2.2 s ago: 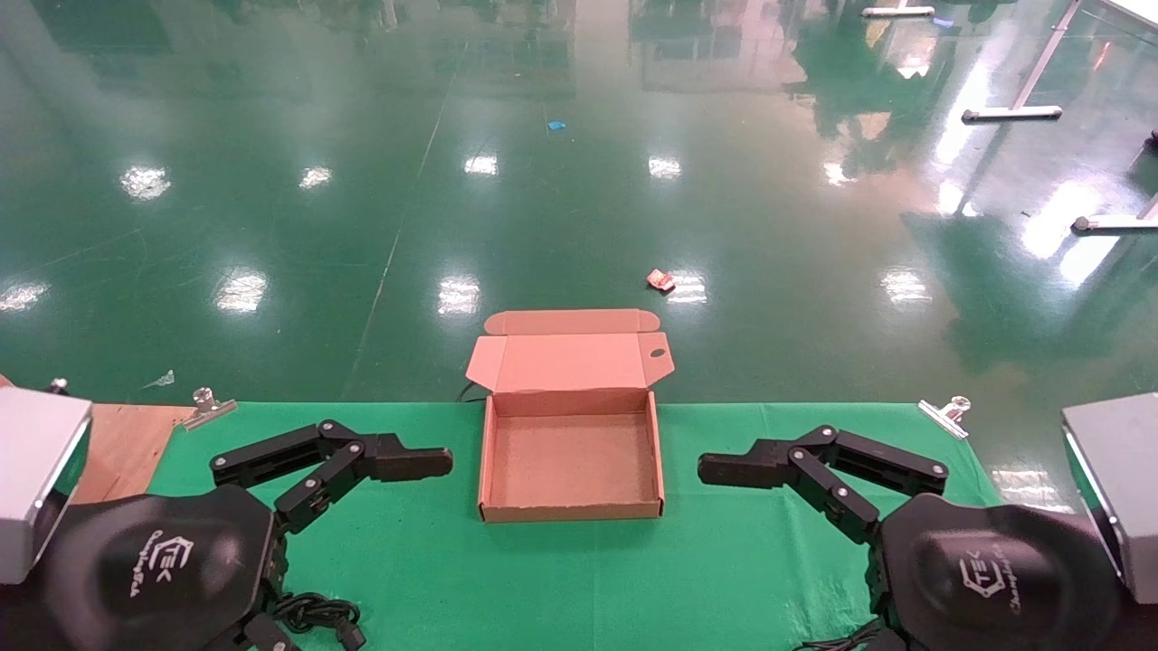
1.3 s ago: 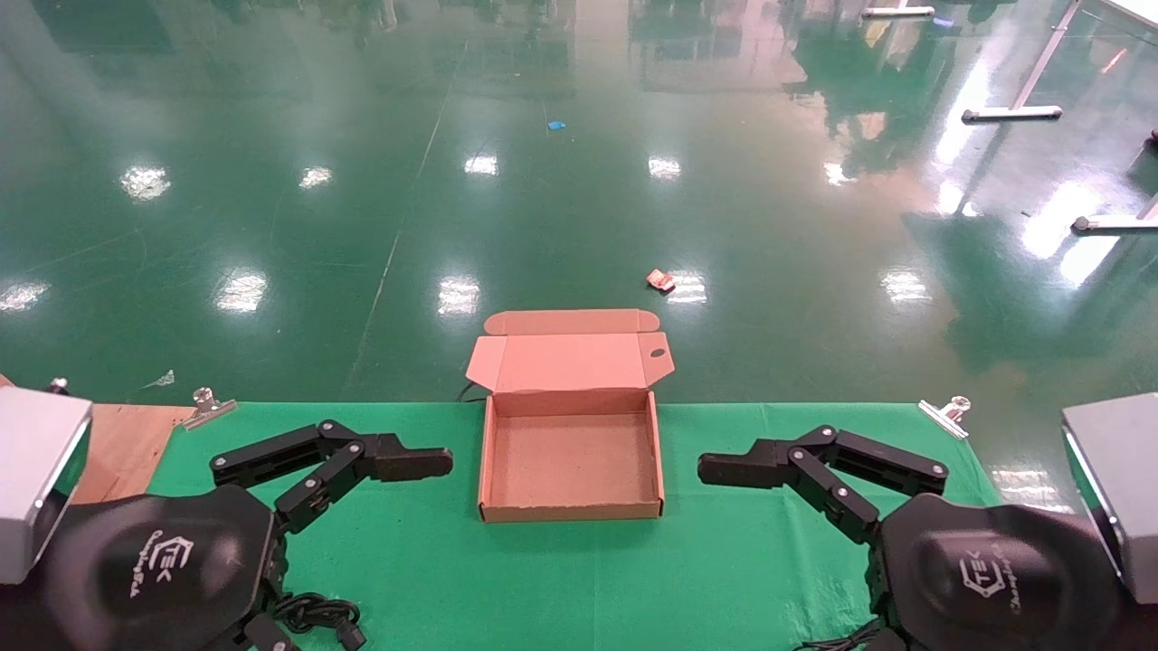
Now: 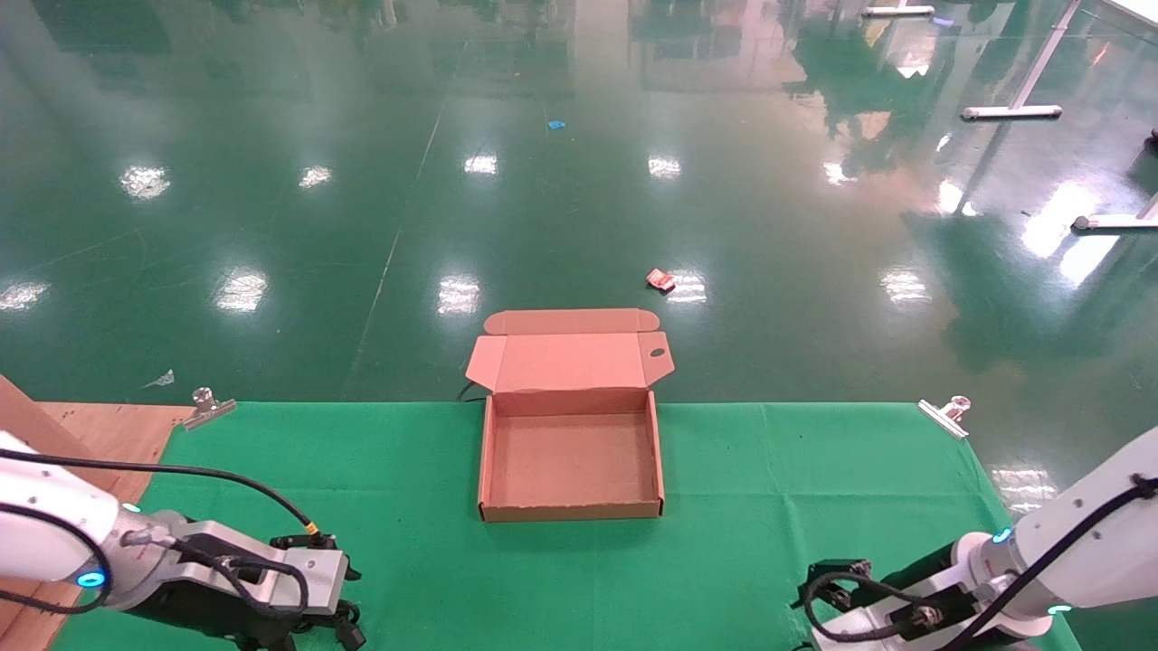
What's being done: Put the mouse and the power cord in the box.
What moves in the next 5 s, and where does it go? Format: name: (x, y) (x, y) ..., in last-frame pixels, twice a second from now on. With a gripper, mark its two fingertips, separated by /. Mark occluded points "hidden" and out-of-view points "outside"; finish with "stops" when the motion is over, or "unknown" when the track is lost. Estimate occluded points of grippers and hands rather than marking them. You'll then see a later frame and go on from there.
black bundled power cord: (297, 617) (297, 617) (297, 617) (297, 617) (297, 617) (305, 614) (304, 599) (339, 492) (407, 411) (476, 385) (544, 359)
black wired mouse: (990, 647) (990, 647) (990, 647) (990, 647) (990, 647) (990, 647) (973, 641) (851, 560) (768, 503) (755, 496) (742, 488)
robot's left gripper: outside/(352, 589) outside/(311, 577) outside/(298, 576) (266, 649)/(288, 577) (274, 642)/(289, 592) (281, 636)/(288, 614) (280, 622)/(286, 604) (310, 505)/(316, 489) (394, 353)/(401, 336) (448, 312)/(455, 295) (525, 322)/(527, 308)
robot's right gripper: outside/(804, 626) outside/(820, 624) outside/(811, 617) outside/(812, 623) outside/(819, 634) outside/(830, 649) (834, 646)/(829, 638) (798, 530)/(794, 523) (740, 372)/(736, 365) (707, 341)/(702, 333) (705, 369)/(701, 361)

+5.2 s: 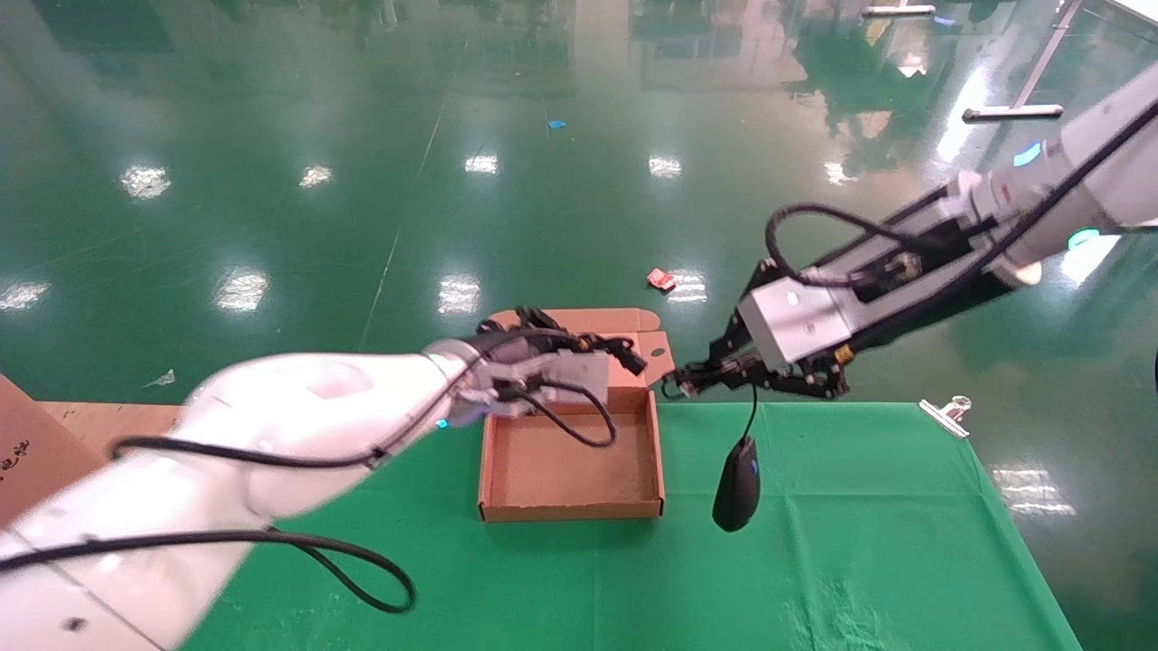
black bundled power cord: (572, 349) (578, 394) (585, 439) (591, 456) stops
black wired mouse: (736, 485) (730, 476) (723, 467) (710, 469) (647, 451) hidden hidden hidden hidden (617, 430) (617, 430)
robot's left gripper: (545, 357)/(547, 343) (562, 422)/(563, 409) (568, 427)/(570, 411) (567, 416)/(568, 383) (469, 416)/(466, 353) (406, 421)/(396, 346) (404, 418)/(390, 344) (404, 417)/(390, 343) (411, 426)/(396, 351) (445, 461)/(425, 381) (472, 498)/(450, 407)
robot's right gripper: (717, 391)/(713, 383) (742, 417)/(738, 409) (731, 421)/(727, 413) (687, 404)/(683, 397) (622, 384)/(619, 377) (587, 377)/(584, 371) (581, 423)/(579, 417) (576, 428)/(573, 419) (582, 444)/(571, 416) (564, 509)/(560, 447) (559, 542)/(574, 456)

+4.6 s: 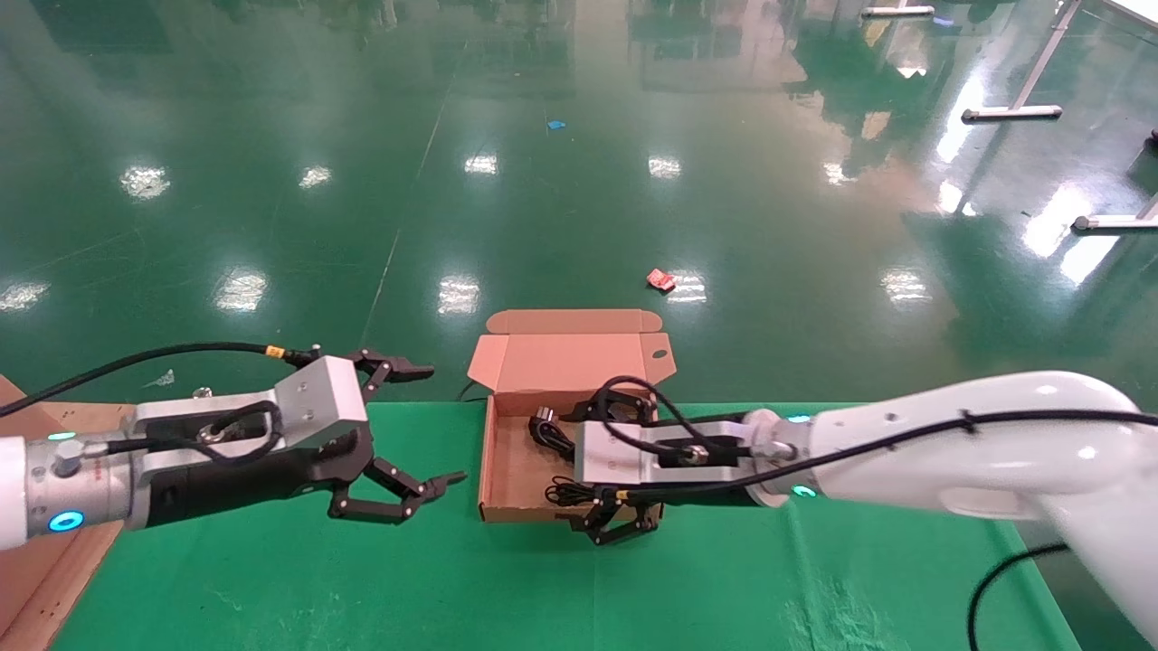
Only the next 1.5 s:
robot's left gripper: (451, 468)/(431, 386) (475, 506)/(454, 412) (471, 564)/(456, 442) (429, 648)/(433, 482)
robot's right gripper: (561, 519)/(561, 451) (563, 545)/(580, 456) (611, 574)/(632, 463) outside/(707, 514)

